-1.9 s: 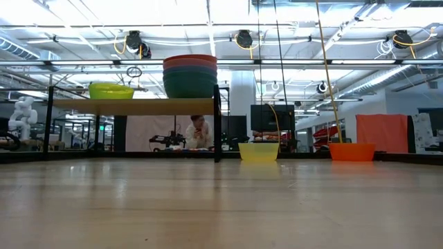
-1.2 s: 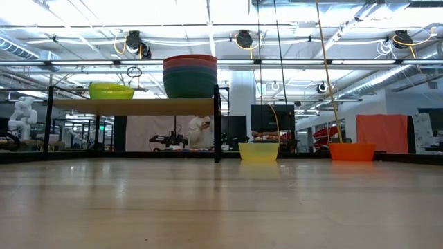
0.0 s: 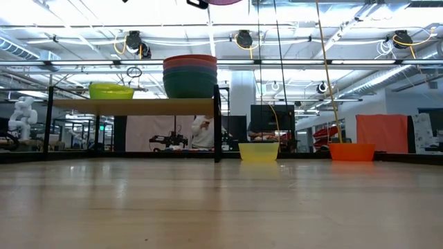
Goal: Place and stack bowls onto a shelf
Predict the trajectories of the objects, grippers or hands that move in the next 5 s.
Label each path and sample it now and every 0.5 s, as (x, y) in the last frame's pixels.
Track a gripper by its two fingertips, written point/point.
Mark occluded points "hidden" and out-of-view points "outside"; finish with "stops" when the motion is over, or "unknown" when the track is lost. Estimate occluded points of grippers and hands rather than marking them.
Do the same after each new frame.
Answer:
purple plastic bowl: (223, 0) (224, 18) (270, 147) (275, 151) (281, 154) (286, 154) stops
robot's left gripper: outside outside outside (181, 33)/(181, 33) (176, 40)/(175, 39) (186, 29)/(184, 27) (230, 47)/(228, 47) (254, 55)/(254, 54) (261, 58)/(259, 57) (273, 94)/(270, 95) (262, 118)/(257, 120)
robot's right gripper: outside outside outside (289, 86)/(280, 92) (318, 140)/(307, 141) (317, 143)/(304, 145) (296, 53)/(286, 57) (301, 17)/(292, 23) (305, 23)/(296, 29) (305, 13)/(296, 20) (306, 8)/(297, 15)

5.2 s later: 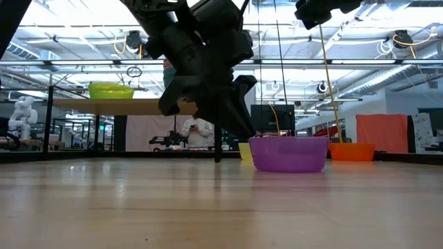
purple plastic bowl: (289, 154) (289, 154) (305, 154) (305, 154) (305, 154) (306, 154) (307, 154) (306, 153) (299, 146) (287, 109) (273, 52)
robot's left gripper: (261, 118)/(257, 120) (263, 118)/(257, 121) (269, 108)/(264, 112) (284, 94)/(279, 98) (284, 105)/(279, 108) (290, 111)/(285, 115) (288, 113)/(283, 117) (290, 125)/(285, 130) (288, 130)/(288, 130) (292, 100)/(292, 100) (278, 30)/(278, 29)
robot's right gripper: (306, 8)/(297, 15) (306, 8)/(297, 15) (309, 13)/(300, 19) (313, 16)/(303, 22) (317, 4)/(307, 11) (318, 0)/(308, 7) (318, 0)/(308, 7) (318, 0)/(308, 7) (318, 0)/(308, 7) outside/(308, 7) outside

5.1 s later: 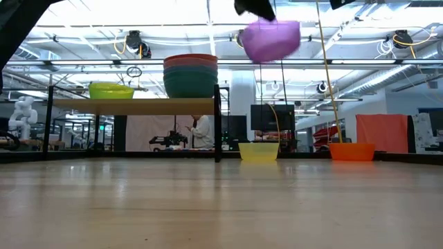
purple plastic bowl: (271, 40) (216, 15) (173, 0) (151, 4) (133, 21) (104, 35) (111, 56) (110, 77) (114, 88) stops
robot's left gripper: (276, 14)/(276, 14) outside outside outside (156, 9)/(156, 9) (130, 23)/(130, 23) (137, 44)/(137, 44) (136, 67)/(136, 67) (138, 77)/(140, 77) (144, 66)/(148, 65) (163, 18)/(166, 16)
robot's right gripper: outside outside outside outside outside outside outside outside outside outside (328, 37)/(328, 40)

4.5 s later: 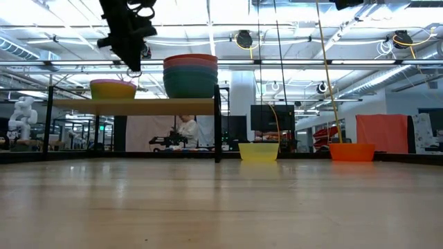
orange plastic bowl: (352, 152) (352, 152) (352, 152) (352, 152) (352, 152) (352, 152) (351, 152) (338, 152) (318, 153) (298, 153) (295, 155)
robot's left gripper: (144, 66)/(148, 65) (163, 18)/(166, 16) outside outside outside outside stops
robot's right gripper: outside (328, 37)/(328, 40) (336, 77)/(340, 77) (342, 109)/(348, 108) (339, 123)/(344, 122) (342, 128)/(342, 128) (344, 144)/(344, 144) (339, 153)/(339, 153) (320, 156)/(320, 156) (289, 147)/(289, 147) (292, 135)/(292, 135)

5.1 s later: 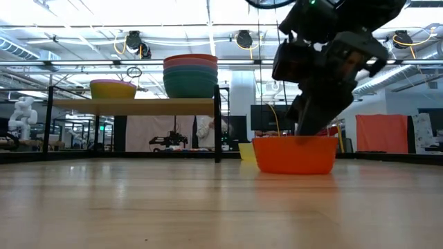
robot's left gripper: outside outside outside (258, 15)/(253, 14) (270, 60)/(263, 61) (277, 82)/(269, 83) (281, 107)/(274, 108) (291, 108)/(284, 109) (291, 107)/(285, 108) (291, 117)/(285, 117) (293, 131)/(288, 132)
robot's right gripper: (298, 134)/(298, 134) (280, 57)/(280, 57) outside outside outside outside stops

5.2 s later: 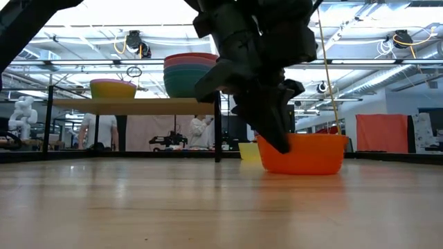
orange plastic bowl: (302, 154) (276, 100) (227, 28) (172, 7) (129, 24) (117, 37) (114, 49) (117, 64) (113, 80) (113, 85) (113, 86)
robot's left gripper: (290, 131)/(290, 131) (276, 79)/(276, 79) outside outside (147, 19)/(147, 19) (140, 33)/(140, 33) (138, 39)/(139, 39) (140, 56)/(140, 56) (138, 76)/(138, 76) (138, 65)/(141, 65) (150, 50)/(153, 50)
robot's right gripper: outside outside outside outside outside outside outside outside outside outside (306, 1)/(306, 1)

